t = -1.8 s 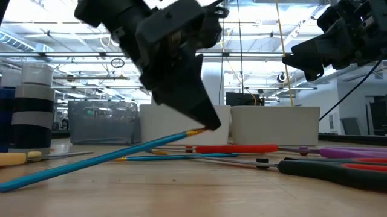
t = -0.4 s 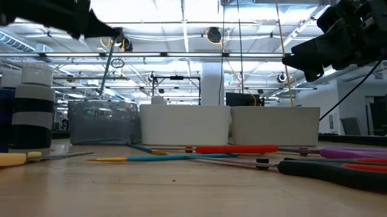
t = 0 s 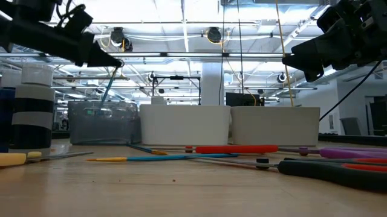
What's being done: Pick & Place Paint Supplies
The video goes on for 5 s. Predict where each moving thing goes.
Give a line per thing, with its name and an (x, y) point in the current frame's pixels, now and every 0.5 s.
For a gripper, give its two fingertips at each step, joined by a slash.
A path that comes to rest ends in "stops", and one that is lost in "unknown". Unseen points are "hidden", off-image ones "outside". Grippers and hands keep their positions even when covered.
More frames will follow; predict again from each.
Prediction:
blue paintbrush with gold ferrule: (109, 86) (108, 99) (108, 101) (105, 129) (104, 140) stops
robot's left gripper: (122, 63)/(122, 63) (123, 81)/(123, 81) (123, 82)/(123, 82) (119, 82)/(122, 83) (122, 70)/(128, 69) (125, 43)/(129, 35) (128, 10)/outside (85, 39)/(62, 20) (31, 69)/outside (37, 88)/outside (31, 88)/(12, 83)

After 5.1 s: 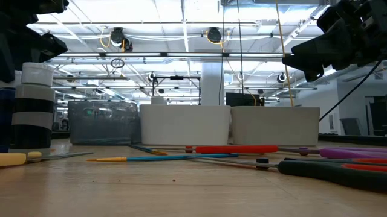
blue paint bottle: (5, 112) (83, 41) (151, 20) (190, 66) (199, 110) (198, 122) stops
robot's left gripper: (31, 88)/(12, 83) (81, 24)/(71, 17) outside (197, 51)/(198, 49) (201, 102)/(204, 100) (204, 109)/(206, 108) (201, 91)/(205, 88) (167, 44)/(171, 34) outside outside (75, 45)/(43, 22)

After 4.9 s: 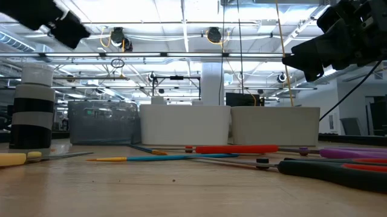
white paint bottle with black stripes: (34, 110) (34, 110) (34, 110) (37, 110) (41, 110) (60, 113) (67, 113) stops
yellow-handled scissors: (21, 159) (21, 159) (21, 159) (25, 161) (30, 163) (88, 168) (106, 170) stops
thin blue paintbrush: (54, 157) (54, 157) (54, 157) (57, 157) (59, 158) (57, 157) hidden hidden (39, 160) stops
robot's left gripper: (90, 33)/(64, 13) (44, 103)/(8, 95) (49, 129)/(11, 136) (56, 147)/(26, 155) (36, 161)/(16, 164) (10, 168)/(6, 169) outside outside (37, 39)/(37, 39) (46, 111)/(16, 112) (33, 156)/outside

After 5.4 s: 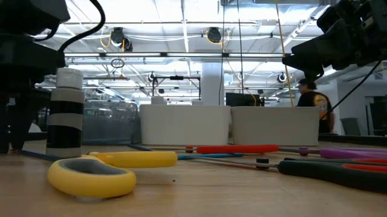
thin blue paintbrush: (46, 157) (34, 105) (22, 52) (57, 19) (122, 36) (122, 71) (117, 91) (108, 119) (102, 139) stops
robot's left gripper: (12, 164)/(1, 165) outside outside (53, 25)/(53, 25) (109, 53)/(109, 53) (94, 83)/(94, 83) (94, 100)/(94, 100) (90, 107)/(96, 107) (100, 101)/(109, 99) (119, 58)/(104, 35) (71, 63)/(30, 45)

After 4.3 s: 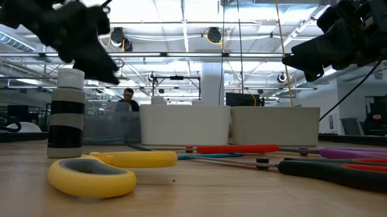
white paint bottle with black stripes: (68, 113) (68, 113) (68, 113) (68, 113) (73, 113) (120, 69) (181, 33) (193, 91) (199, 120) stops
robot's left gripper: (121, 83)/(120, 70) (80, 54)/(43, 29) (79, 77)/(39, 63) (91, 95)/(48, 86) (95, 91)/(70, 84) (133, 48)/(126, 39) (182, 18)/(182, 13) (195, 74)/(198, 72) (201, 104)/(203, 104) (200, 107)/(205, 106) (197, 83)/(202, 80)

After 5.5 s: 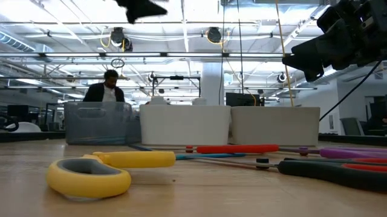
robot's left gripper: (168, 13)/outside outside (115, 29)/(108, 9) (135, 25)/outside outside outside outside outside outside outside outside

